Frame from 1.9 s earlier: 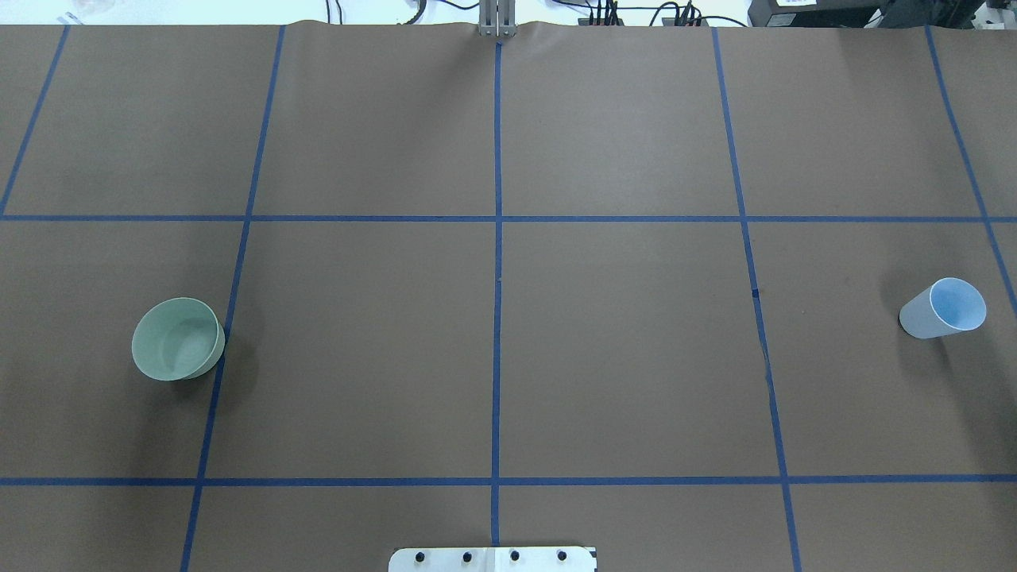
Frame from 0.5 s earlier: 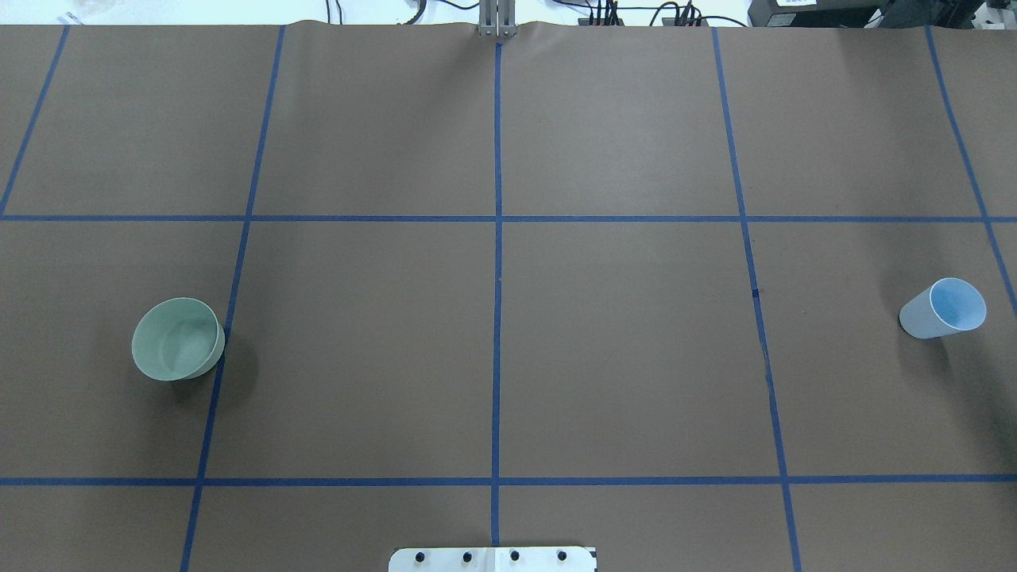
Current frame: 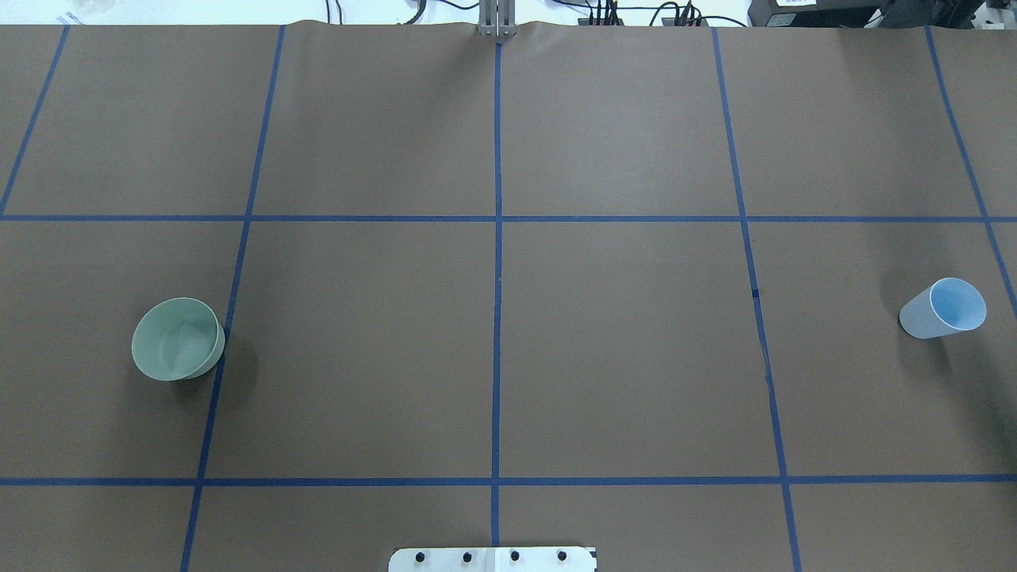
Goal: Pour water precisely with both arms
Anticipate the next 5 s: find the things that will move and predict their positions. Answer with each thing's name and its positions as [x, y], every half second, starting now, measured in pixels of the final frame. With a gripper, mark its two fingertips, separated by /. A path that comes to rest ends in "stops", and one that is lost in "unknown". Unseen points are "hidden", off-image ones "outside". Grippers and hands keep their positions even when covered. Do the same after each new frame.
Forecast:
pale green bowl: [178, 338] [178, 338] [178, 338] [178, 338] [201, 334] [234, 327] [357, 292] [459, 277] [504, 283] stops
robot's left gripper: outside [35, 221]/[89, 229] [112, 276]/[164, 285] [135, 309]/[183, 320] [168, 319]/[172, 320] [197, 319]/[199, 320] [302, 279]/[304, 279] [438, 271]/[440, 271] [468, 280]/[470, 280] [458, 276]/[474, 277] [387, 220]/[443, 226]

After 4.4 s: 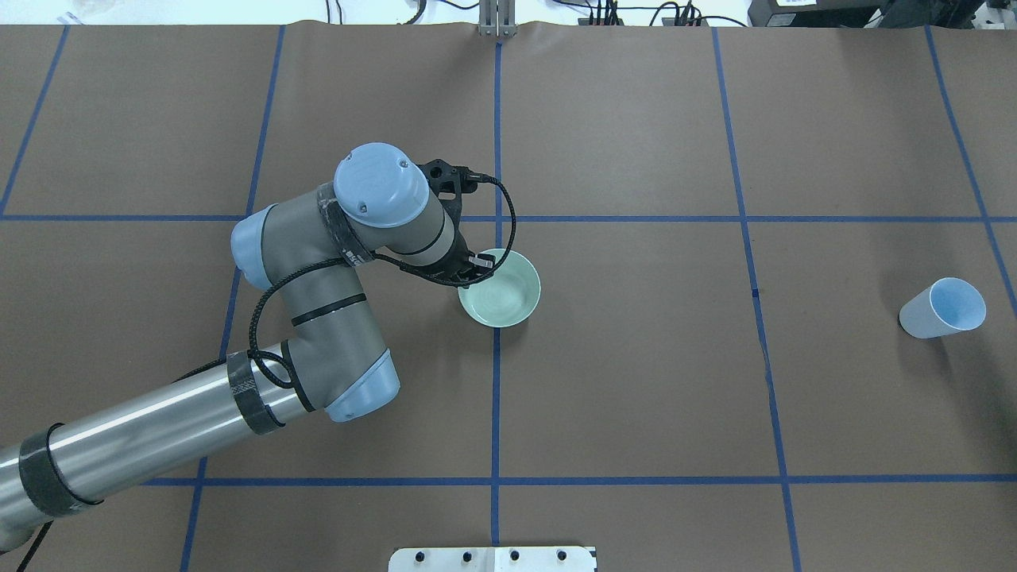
robot's left gripper: [462, 281]/[469, 281] [420, 235]/[467, 238] [238, 180]/[301, 200] outside/[46, 156] outside outside outside stops
robot's right gripper: outside outside outside [992, 203]/outside [911, 241]/[985, 254] [859, 278]/[932, 302] [865, 289]/[932, 319] [881, 291]/[942, 325] [900, 293]/[959, 327] [914, 295]/[974, 328] [922, 292]/[982, 325]

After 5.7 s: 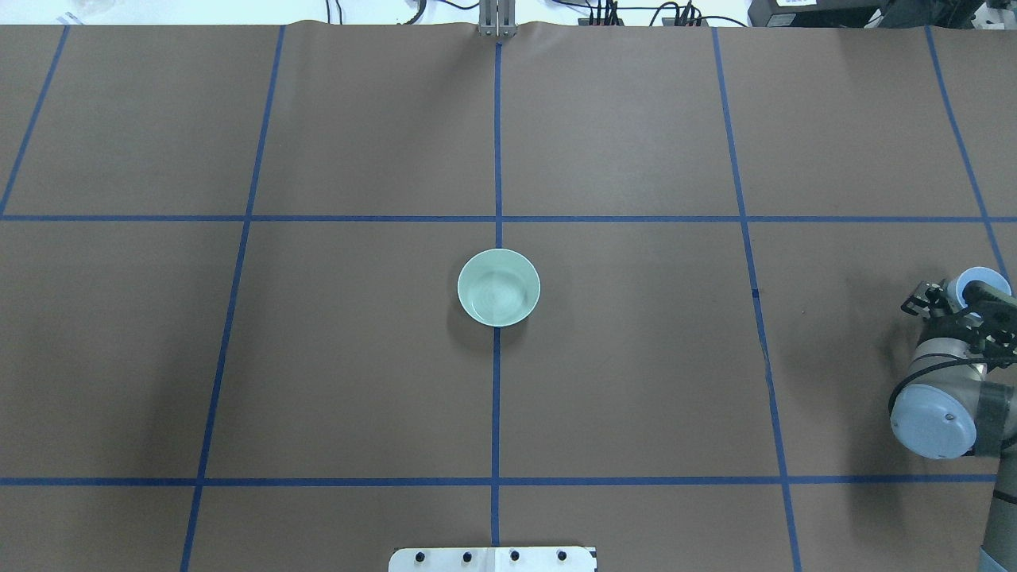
light blue cup: [971, 296] [982, 269] [953, 231] [878, 225] [804, 219] [722, 226] [636, 248] [572, 265] [543, 284] [545, 302] [539, 311]
robot's right gripper: [944, 285]/[992, 311] [963, 263]/[1010, 288] [926, 224]/[976, 239] [876, 202]/[927, 203] [787, 213]/[832, 198] [686, 246]/[720, 217] [614, 278]/[642, 245] [547, 284]/[576, 251] [523, 299]/[555, 267] [525, 315]/[558, 282] [520, 324]/[554, 290]

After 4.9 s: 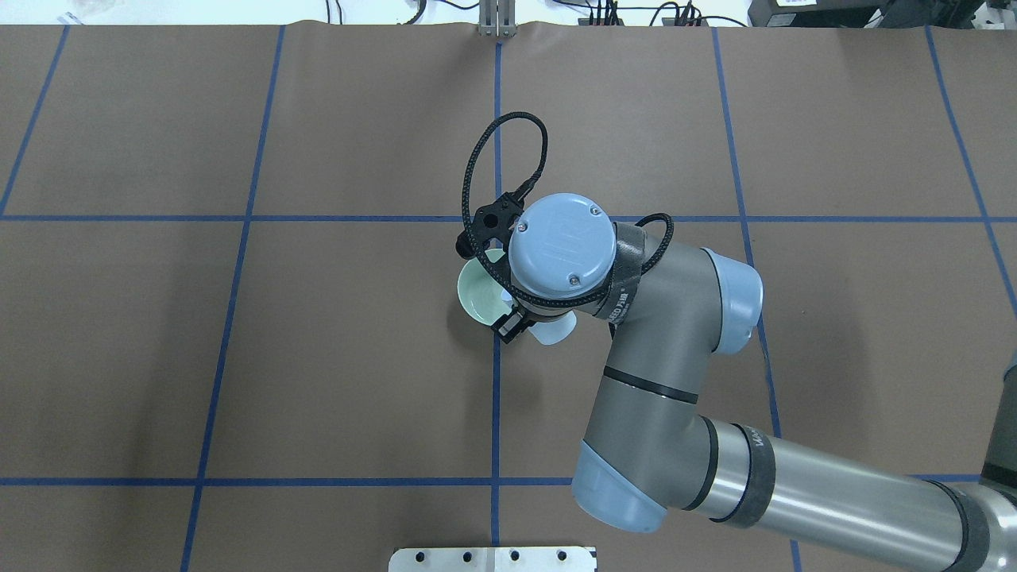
light blue cup: [539, 310] [540, 317] [526, 316] hidden [512, 317] [504, 312] [499, 306] [510, 288] [561, 264] [626, 232] [695, 187]
robot's right gripper: [520, 323]/[554, 289] [523, 330]/[557, 296] [506, 332]/[540, 299] [502, 333]/[536, 300] [492, 332]/[527, 297] [491, 330]/[527, 294] [485, 323]/[521, 286] [486, 304]/[523, 268] [530, 271]/[573, 240] [603, 240]/[651, 219] [662, 183]/[718, 178]

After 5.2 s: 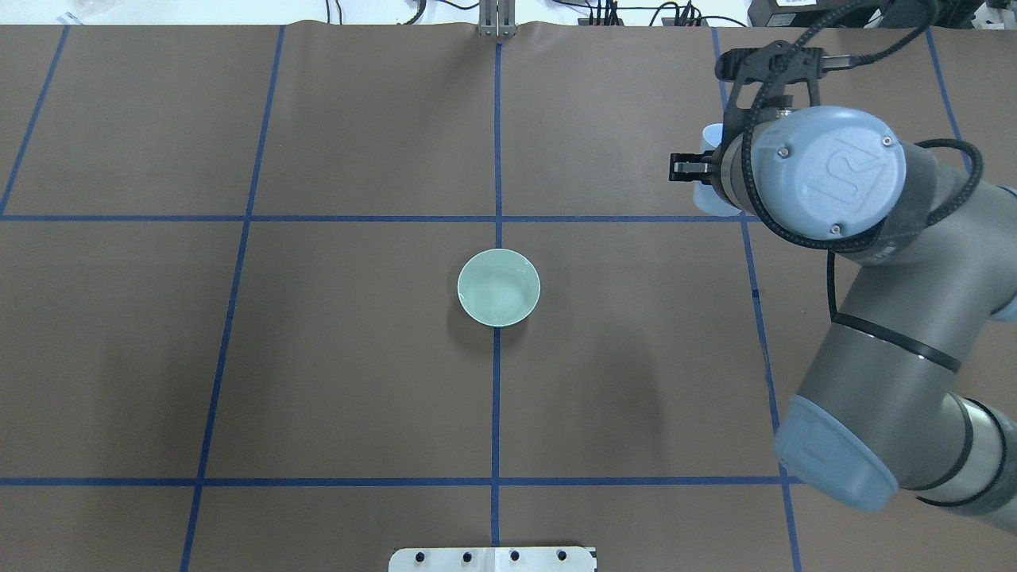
light blue cup: [721, 170] [796, 169] [850, 199] [868, 236] [865, 254] [862, 262] stops
robot's left gripper: outside outside [9, 149]/[64, 165] [136, 186]/[184, 202] [162, 193]/[210, 208] [164, 193]/[212, 208] [166, 192]/[213, 207] [173, 192]/[222, 204] [233, 206]/[286, 210] [327, 225]/[387, 221] [403, 241]/[463, 233]
robot's right gripper: [692, 169]/[750, 170] [767, 166]/[825, 176] [825, 196]/[878, 209] [840, 231]/[889, 241] [836, 249]/[883, 259] [834, 255]/[881, 266] [830, 249]/[891, 264] [847, 217]/[914, 231] [858, 183]/[929, 189] [933, 186]/[1007, 178] outside

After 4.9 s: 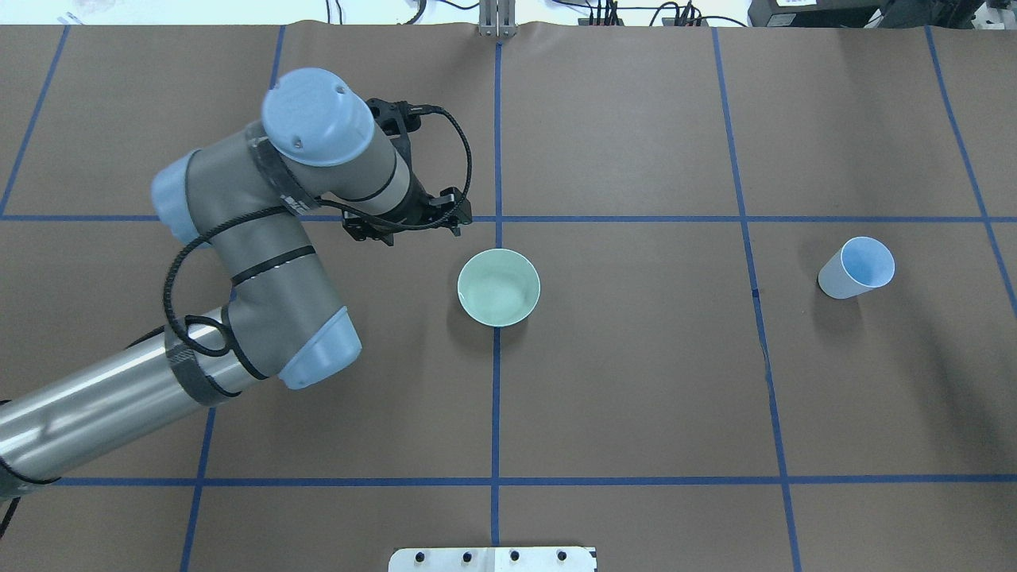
pale green bowl: [499, 288] [500, 288] [501, 288] [475, 284] [377, 271] [278, 257] [173, 248] [115, 249] [105, 254] stops
robot's left gripper: [393, 238]/[454, 230] [423, 267]/[481, 260] [443, 292]/[485, 289] [465, 292]/[466, 292] [435, 265]/[436, 266] [292, 243]/[293, 244] [147, 232]/[147, 232] [86, 232]/[87, 232] [79, 235]/[80, 235] [51, 213]/[77, 229] outside

